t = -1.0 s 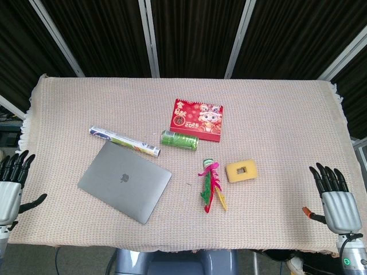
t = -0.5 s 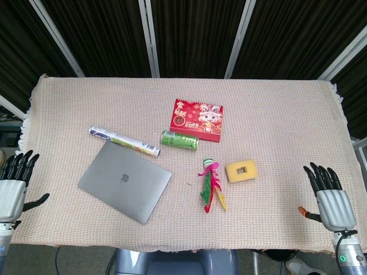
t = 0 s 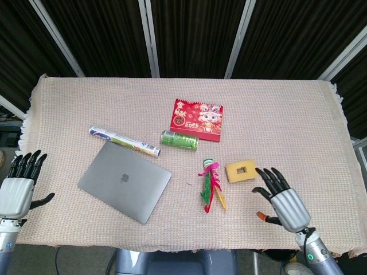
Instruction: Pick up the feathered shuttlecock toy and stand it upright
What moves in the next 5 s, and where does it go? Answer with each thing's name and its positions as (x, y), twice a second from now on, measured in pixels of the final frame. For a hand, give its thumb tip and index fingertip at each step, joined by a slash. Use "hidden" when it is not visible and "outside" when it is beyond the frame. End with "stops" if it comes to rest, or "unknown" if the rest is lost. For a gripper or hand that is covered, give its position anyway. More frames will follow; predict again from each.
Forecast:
feathered shuttlecock toy: (211, 184) (211, 184) (211, 184) (211, 184) (211, 184) (210, 183) (209, 179) (207, 167) (206, 155) (207, 148) (209, 146)
left robot hand: (54, 194)/(46, 154) (54, 192)/(47, 153) (51, 191)/(43, 151) (49, 189)/(40, 150) (49, 188)/(39, 149) (48, 186)/(37, 147) (46, 185)/(35, 146) (45, 184)/(34, 145) stops
right robot hand: (257, 213)/(252, 191) (225, 225)/(216, 206) (220, 215)/(210, 197) (216, 211)/(204, 194) (211, 207)/(202, 194) (210, 198)/(201, 189) (209, 191)/(199, 181) (204, 172)/(194, 161) (204, 153)/(190, 135) (207, 143)/(189, 119) (212, 141)/(194, 113)

